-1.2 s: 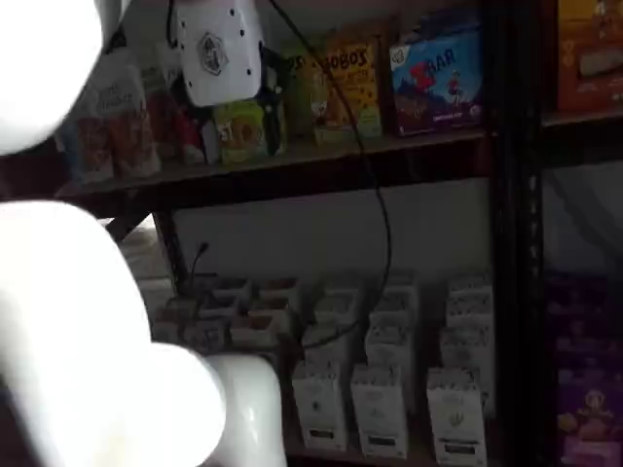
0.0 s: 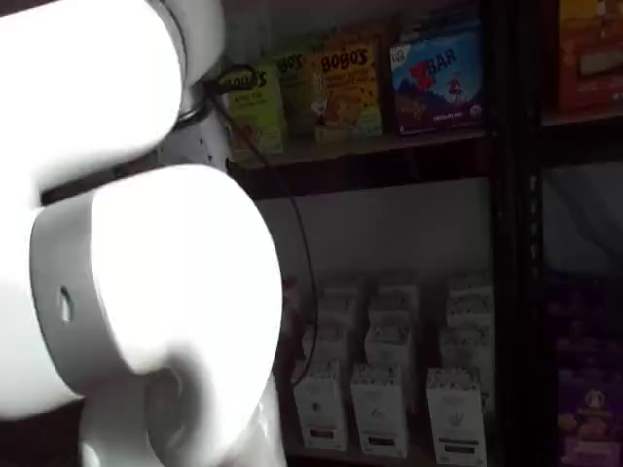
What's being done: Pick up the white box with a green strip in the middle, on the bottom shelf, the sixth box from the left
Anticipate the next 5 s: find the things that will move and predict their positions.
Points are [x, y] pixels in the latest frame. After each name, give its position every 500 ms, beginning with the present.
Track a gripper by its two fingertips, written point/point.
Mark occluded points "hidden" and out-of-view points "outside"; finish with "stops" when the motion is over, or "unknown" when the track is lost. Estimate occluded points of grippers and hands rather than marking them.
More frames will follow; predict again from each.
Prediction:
gripper: [199, 243]/[245, 237] [201, 286]/[244, 283] [217, 314]/[259, 312] [241, 337]/[282, 335] [266, 365]/[307, 365] [287, 389]/[328, 390] [312, 405]/[353, 405] [328, 407]/[369, 408] [342, 406]/[382, 407] [360, 410]/[399, 410] [379, 411]/[418, 411]

